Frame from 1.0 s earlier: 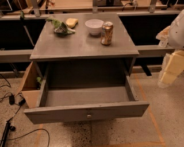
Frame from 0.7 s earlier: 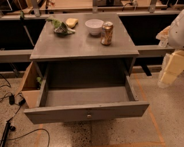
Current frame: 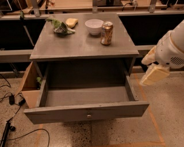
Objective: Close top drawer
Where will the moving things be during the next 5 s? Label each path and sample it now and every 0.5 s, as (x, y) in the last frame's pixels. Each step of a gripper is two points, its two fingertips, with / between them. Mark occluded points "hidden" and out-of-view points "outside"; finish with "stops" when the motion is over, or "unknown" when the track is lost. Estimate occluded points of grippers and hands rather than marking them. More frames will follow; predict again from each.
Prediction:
gray wooden top drawer: (87, 91) (87, 91) (87, 91) (87, 91) (87, 91) (87, 89) (87, 87) (86, 82) (86, 77) (86, 73) (85, 71)
white robot gripper with yellow fingers: (141, 84)/(142, 62) (129, 88)/(130, 83) (122, 98)/(123, 95) (117, 107)/(118, 105) (115, 113)/(116, 111) (111, 112)/(112, 109) (108, 107)/(109, 105) (106, 97)/(107, 95) (106, 88)/(107, 86) (104, 84)/(105, 82) (104, 80)/(105, 78)

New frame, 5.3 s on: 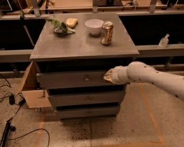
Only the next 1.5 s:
white robot gripper with yellow fingers: (104, 78)/(105, 76) (110, 77)/(110, 75) (117, 69)/(118, 67) (122, 61)/(123, 59)

